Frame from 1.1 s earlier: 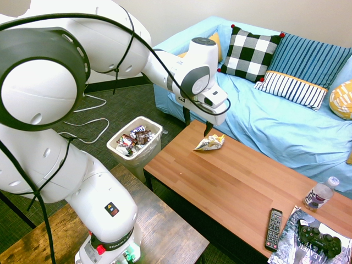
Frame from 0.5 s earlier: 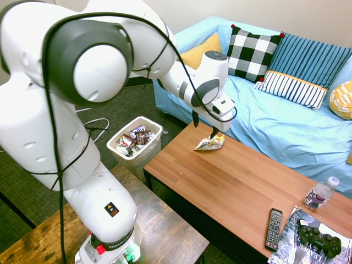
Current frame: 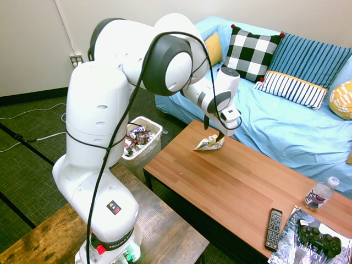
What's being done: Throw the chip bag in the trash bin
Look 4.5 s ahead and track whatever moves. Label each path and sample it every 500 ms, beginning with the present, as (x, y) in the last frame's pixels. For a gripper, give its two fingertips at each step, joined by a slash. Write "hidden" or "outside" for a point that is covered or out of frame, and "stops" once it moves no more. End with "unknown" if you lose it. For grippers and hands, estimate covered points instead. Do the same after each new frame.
yellow and white chip bag: (210, 143) (210, 143) (210, 144) (211, 145) (213, 147) (199, 127) (164, 115) (141, 121) (138, 135) (137, 145)
gripper: (217, 140)/(207, 128) (218, 146)/(210, 135) (217, 150)/(210, 139) (218, 150)/(213, 142) (218, 147)/(215, 144) (202, 122)/(202, 122) (161, 105)/(161, 105) (137, 116)/(137, 116) (136, 122)/(136, 122) (139, 121)/(135, 120)

